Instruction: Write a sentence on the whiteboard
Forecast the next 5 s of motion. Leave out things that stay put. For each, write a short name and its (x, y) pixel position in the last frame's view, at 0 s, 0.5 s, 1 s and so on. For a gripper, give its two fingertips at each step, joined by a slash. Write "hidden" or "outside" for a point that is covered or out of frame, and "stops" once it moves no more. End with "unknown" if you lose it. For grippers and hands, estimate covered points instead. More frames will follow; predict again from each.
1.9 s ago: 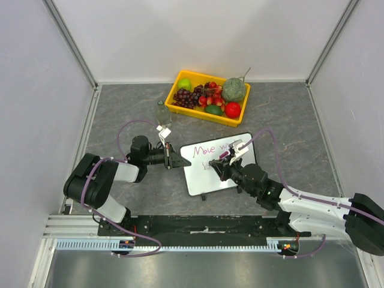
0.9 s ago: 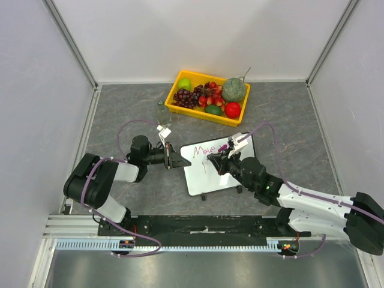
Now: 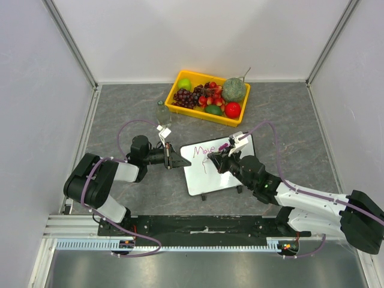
magenta-capped marker: (217, 153) (219, 153) (218, 155) (224, 152) (221, 154) (222, 154) (222, 155) (222, 155) (223, 154) stops
robot's right gripper: (211, 153)/(211, 153) (214, 153)/(214, 153) (212, 156)/(212, 156) (218, 151)/(218, 151) (217, 153)/(217, 153) (217, 152)/(217, 152) (216, 153)/(216, 153) (217, 156)/(217, 156) (219, 154)/(219, 154) stops

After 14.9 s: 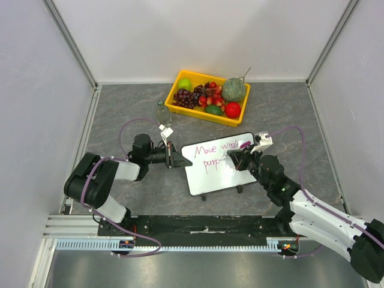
robot's right gripper: (230, 151)/(230, 151) (232, 152)/(232, 152) (233, 150)/(233, 150) (232, 148)/(232, 148) (236, 146)/(236, 146) (237, 148)/(237, 148) (235, 149)/(235, 149) (237, 151)/(237, 151) (236, 153)/(236, 153) (237, 151)/(237, 151) (238, 151)/(238, 151)

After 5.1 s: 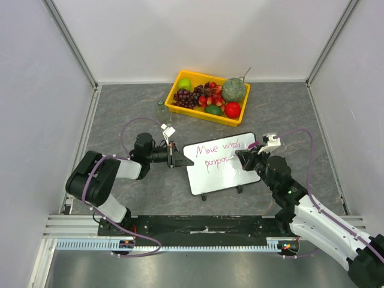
magenta-capped marker: (243, 151) (245, 149) (244, 148) (243, 150) (245, 152) (248, 147) (250, 144) (248, 147) (247, 149) stops
robot's right gripper: (239, 151)/(239, 151) (242, 149)/(242, 149) (239, 147)/(239, 147) (238, 150)/(238, 150) (240, 152)/(240, 152) (243, 145)/(243, 145) (245, 144)/(245, 144) (242, 147)/(242, 147) (242, 149)/(242, 149) stops

